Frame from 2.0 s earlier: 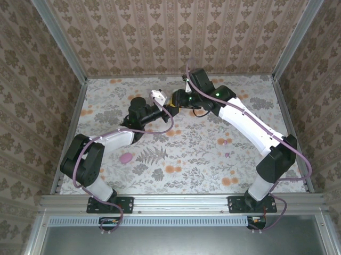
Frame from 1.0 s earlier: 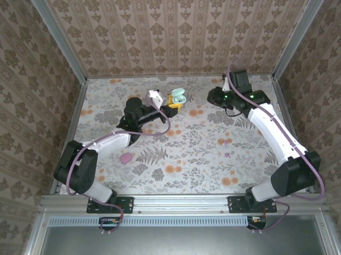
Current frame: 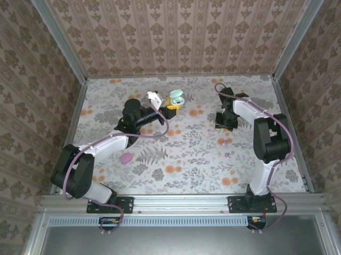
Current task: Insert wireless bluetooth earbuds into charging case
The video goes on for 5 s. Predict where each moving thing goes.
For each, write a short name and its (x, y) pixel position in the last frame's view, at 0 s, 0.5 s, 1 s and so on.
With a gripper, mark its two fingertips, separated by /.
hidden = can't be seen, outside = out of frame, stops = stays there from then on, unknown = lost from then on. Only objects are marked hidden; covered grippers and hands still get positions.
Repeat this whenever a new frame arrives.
mint green earbud: (221, 129) (221, 129) (221, 129) (221, 129) (221, 129) (221, 129) (221, 129) (220, 127) (212, 118) (200, 102) (189, 99)
robot's right gripper: (218, 128)/(224, 129) (218, 128)/(223, 129) (218, 126)/(223, 127) (218, 127)/(223, 128) (219, 127)/(224, 127) (219, 125)/(224, 126) (219, 127)/(223, 127) (219, 127)/(223, 127) (210, 116)/(214, 117) (199, 95)/(201, 97) (187, 93)/(189, 94)

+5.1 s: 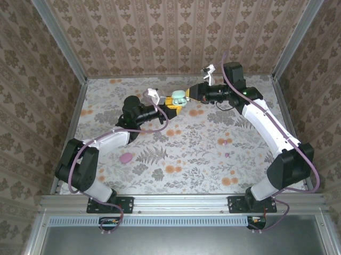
mint green charging case: (179, 98) (179, 97) (177, 97) (155, 94) (126, 93) (112, 94) (110, 95) (109, 95) (114, 96) (128, 97) (125, 97)
mint green earbud: (188, 99) (186, 100) (169, 119) (135, 158) (134, 159) hidden hidden hidden hidden (148, 150) (148, 150)
robot's left gripper: (179, 101)/(181, 106) (179, 101)/(181, 105) (177, 100)/(180, 104) (155, 96)/(159, 99) (122, 97)/(128, 98) (111, 98)/(117, 99) (109, 100)/(115, 100) (108, 100)/(114, 101) (110, 100)/(116, 101) (134, 103)/(140, 105) (119, 100)/(124, 100)
robot's right gripper: (185, 93)/(187, 94) (183, 93)/(185, 94) (190, 97)/(193, 98) (179, 124)/(183, 124) (142, 150)/(147, 148) (134, 157)/(139, 153) (133, 156)/(137, 153) (133, 156)/(136, 153) (140, 154)/(143, 152) (181, 142)/(185, 141) (146, 145)/(153, 142)

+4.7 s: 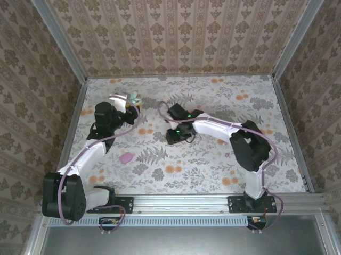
mint green charging case: (135, 98) (116, 96) (111, 97) (120, 98) (130, 99) (136, 99) (138, 98) (137, 98) stops
mint green earbud: (148, 150) (148, 150) hidden hidden hidden (180, 149) (180, 149) (180, 149) hidden (181, 147) (180, 147)
robot's left gripper: (133, 102)/(139, 104) (112, 100)/(118, 101) (111, 103)/(117, 103) (110, 102)/(116, 103) (117, 103)/(123, 103) (137, 104)/(142, 105) (136, 103)/(142, 104) stops
robot's right gripper: (168, 141)/(173, 139) (146, 148)/(154, 145) (142, 151)/(150, 148) (146, 151)/(151, 148) (170, 147)/(175, 145) (184, 143)/(190, 142) (176, 146)/(181, 144) (177, 148)/(182, 147) (185, 147)/(190, 145) (183, 142)/(190, 140) (174, 145)/(183, 146)

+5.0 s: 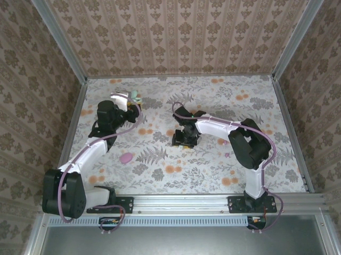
mint green charging case: (135, 97) (135, 97) (135, 97) (135, 97) (135, 97) (134, 97) (134, 97) (134, 97) (134, 97) (138, 97) (154, 97)
mint green earbud: (181, 147) (178, 146) (178, 146) (178, 146) (178, 146) (178, 146) (178, 146) (178, 146) (178, 146) (180, 141) (177, 123)
robot's left gripper: (134, 101)/(139, 103) (134, 101)/(139, 103) (133, 101)/(139, 103) (133, 101)/(139, 103) (133, 101)/(139, 103) (133, 101)/(139, 103) (133, 101)/(138, 102) (133, 101)/(138, 102) (133, 101)/(138, 102) (135, 101)/(140, 103) (152, 102)/(157, 104)
robot's right gripper: (175, 145)/(183, 146) (173, 144)/(180, 145) (170, 143)/(177, 143) (174, 146)/(181, 145) (174, 146)/(180, 145) (173, 147)/(179, 145) (174, 147)/(179, 145) (175, 146)/(179, 145) (175, 146)/(179, 145) (178, 143)/(182, 143) (180, 117)/(184, 118)

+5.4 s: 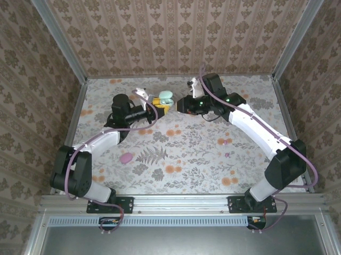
mint green charging case: (166, 98) (170, 100) (173, 101) (173, 101) (173, 100) (173, 100) (173, 100) (173, 100) (175, 103) (177, 105) (177, 104)
robot's left gripper: (166, 102)/(169, 106) (171, 102)/(173, 107) (173, 105)/(174, 110) (173, 104)/(175, 109) (173, 105)/(175, 110) (173, 105)/(175, 109) (173, 104)/(175, 109) (173, 104)/(175, 109) (173, 106)/(175, 112) (176, 108)/(177, 113) (176, 103)/(178, 109)
robot's right gripper: (175, 106)/(179, 107) (176, 103)/(179, 103) (177, 101)/(180, 101) (176, 100)/(179, 100) (175, 100)/(178, 100) (175, 101)/(178, 100) (174, 101)/(179, 100) (177, 99)/(182, 98) (189, 86)/(195, 89) (178, 92)/(184, 96) (177, 97)/(183, 102)

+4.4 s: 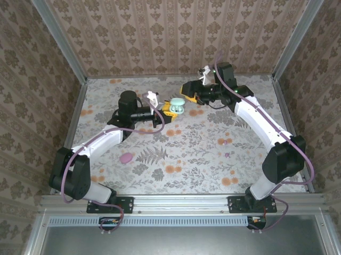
mint green charging case: (177, 105) (177, 104) (177, 101) (176, 99) (176, 100) (178, 105) (181, 110) (182, 115) (183, 121) (185, 121) hidden
robot's left gripper: (176, 108)/(178, 114) (176, 104)/(178, 110) (176, 100)/(178, 106) (176, 98)/(178, 103) (176, 98)/(178, 103) (175, 97)/(179, 107) (161, 96)/(168, 106) (153, 95)/(161, 103) (151, 95)/(160, 103) (152, 96)/(161, 104) (146, 104)/(155, 109)
robot's right gripper: (179, 91)/(185, 95) (177, 97)/(183, 101) (176, 97)/(180, 103) (175, 97)/(177, 101) (176, 97)/(177, 101) (178, 97)/(179, 100) (183, 97)/(184, 100) (182, 113)/(184, 116) (183, 118)/(185, 120) (187, 118)/(192, 122) (192, 119)/(199, 123)

